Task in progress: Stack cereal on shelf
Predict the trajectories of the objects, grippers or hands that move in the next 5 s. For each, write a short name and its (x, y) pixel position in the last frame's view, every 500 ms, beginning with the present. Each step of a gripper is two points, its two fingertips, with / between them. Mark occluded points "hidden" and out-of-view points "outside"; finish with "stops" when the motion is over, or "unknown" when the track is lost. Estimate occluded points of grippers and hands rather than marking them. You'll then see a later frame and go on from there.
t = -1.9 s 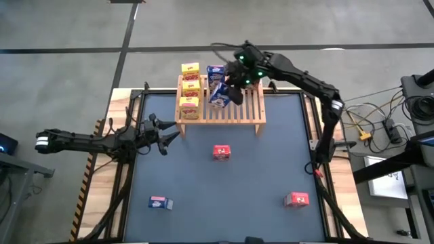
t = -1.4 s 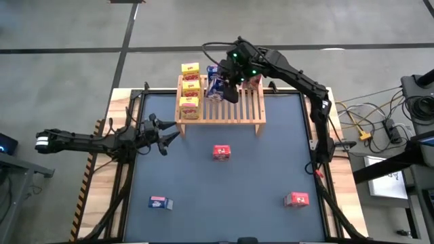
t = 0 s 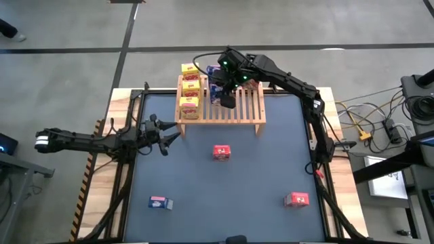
robot's left gripper: (178, 124)/(181, 132) (178, 124)/(181, 132) (178, 124)/(181, 132) (178, 124)/(181, 132) (178, 124)/(181, 132) (178, 123)/(181, 132) (181, 131)/(182, 140) (176, 153)/(176, 164) (168, 172)/(165, 183) (153, 186)/(153, 198) (147, 197)/(147, 209)
robot's right gripper: (215, 97)/(215, 88) (215, 97)/(216, 87) (216, 98)/(216, 86) (217, 98)/(217, 85) (217, 97)/(218, 84) (225, 93)/(226, 79) (236, 119)/(235, 105) (244, 136)/(243, 121) (251, 142)/(250, 128) stops

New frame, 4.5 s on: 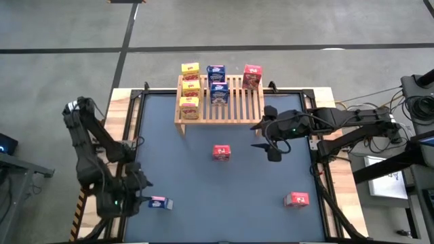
blue cereal box: (161, 203) (161, 203) (161, 203) (161, 203) (161, 201) (161, 200) (161, 200) (160, 201) (161, 203) (172, 192) (178, 176)
robot's left gripper: (153, 186)/(153, 198) (147, 197)/(147, 209) (144, 199)/(145, 212) (145, 195)/(147, 213) (146, 190)/(149, 207) (151, 190)/(152, 207) (156, 190)/(155, 208) (158, 194)/(157, 207) (161, 197)/(159, 209) (170, 185)/(171, 197) (177, 161)/(180, 173)
robot's right gripper: (251, 145)/(250, 131) (250, 145)/(249, 130) (249, 145)/(248, 131) (248, 145)/(247, 130) (248, 147)/(247, 132) (247, 146)/(246, 131) (247, 146)/(246, 131) (247, 146)/(246, 131) (246, 146)/(245, 131) (246, 146)/(245, 131) (242, 150)/(241, 135)

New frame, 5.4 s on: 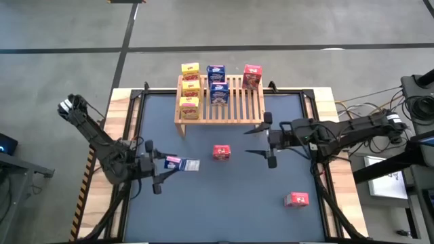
blue cereal box: (182, 163) (187, 156) (189, 155) (189, 154) (190, 152) (191, 148) (191, 148) (176, 157) (161, 158) stops
robot's left gripper: (177, 156)/(179, 169) (182, 149)/(185, 160) (184, 149)/(187, 160) (184, 149)/(187, 160) (184, 149)/(187, 160) (185, 143)/(189, 154) (185, 142)/(189, 153) (185, 143)/(189, 153) (185, 144)/(189, 154) (175, 147)/(178, 156) (167, 148)/(171, 157)
robot's right gripper: (245, 150)/(243, 135) (245, 150)/(244, 135) (244, 152)/(242, 137) (243, 152)/(242, 137) (242, 153)/(241, 138) (234, 154)/(233, 134) (208, 160)/(206, 140) (197, 164)/(193, 145) (209, 159)/(205, 139) (212, 160)/(208, 141) (214, 161)/(210, 142)

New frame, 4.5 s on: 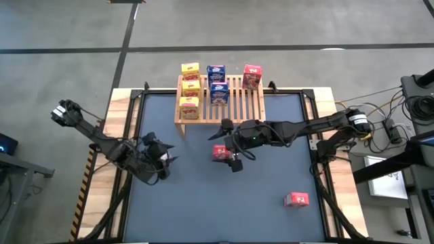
blue cereal box: (158, 158) (158, 158) (158, 158) (160, 159) (160, 159) (160, 159) (167, 159) (189, 163) (191, 169) stops
robot's left gripper: (175, 147)/(178, 156) (167, 148)/(171, 157) (155, 148)/(160, 161) (155, 147)/(159, 160) (158, 146)/(161, 160) (161, 150)/(163, 162) (178, 155)/(179, 163) (196, 158)/(196, 167) (201, 163)/(201, 175) (191, 158)/(192, 175) (179, 159)/(179, 174)

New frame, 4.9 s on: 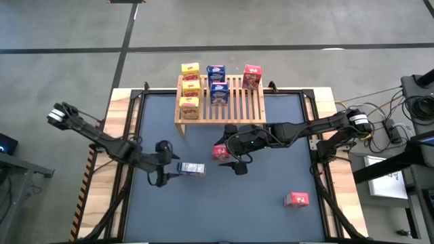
blue cereal box: (191, 169) (191, 169) (191, 169) (191, 169) (195, 167) (200, 165) (204, 161) (209, 161) (211, 160) stops
robot's left gripper: (180, 159)/(180, 174) (178, 159)/(178, 173) (181, 161)/(182, 176) (184, 163)/(184, 175) (184, 163)/(185, 171) (187, 158)/(188, 166) (191, 156)/(191, 165) (194, 155)/(194, 163) (195, 153)/(196, 162) stops
robot's right gripper: (218, 165)/(214, 146) (218, 164)/(214, 146) (217, 164)/(213, 146) (217, 164)/(213, 146) (217, 164)/(213, 146) (217, 161)/(215, 143) (210, 160)/(209, 141) (202, 166)/(201, 147) (201, 167)/(200, 151) (201, 164)/(201, 154) (202, 161)/(201, 154)

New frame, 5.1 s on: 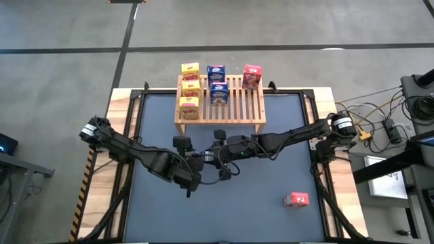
blue cereal box: (211, 157) (216, 149) (232, 123) (216, 113) (215, 109) stops
robot's left gripper: (195, 151)/(196, 166) (183, 148)/(189, 166) (179, 152)/(186, 170) (179, 154)/(182, 173) (182, 159)/(185, 177) (186, 162)/(189, 180) (186, 159)/(190, 177) stops
robot's right gripper: (202, 161)/(202, 153) (214, 153)/(213, 145) (236, 124)/(236, 116) (218, 114)/(218, 107) (216, 109)/(217, 103) (217, 108)/(217, 102) (215, 110)/(216, 103) (214, 112)/(214, 106) stops

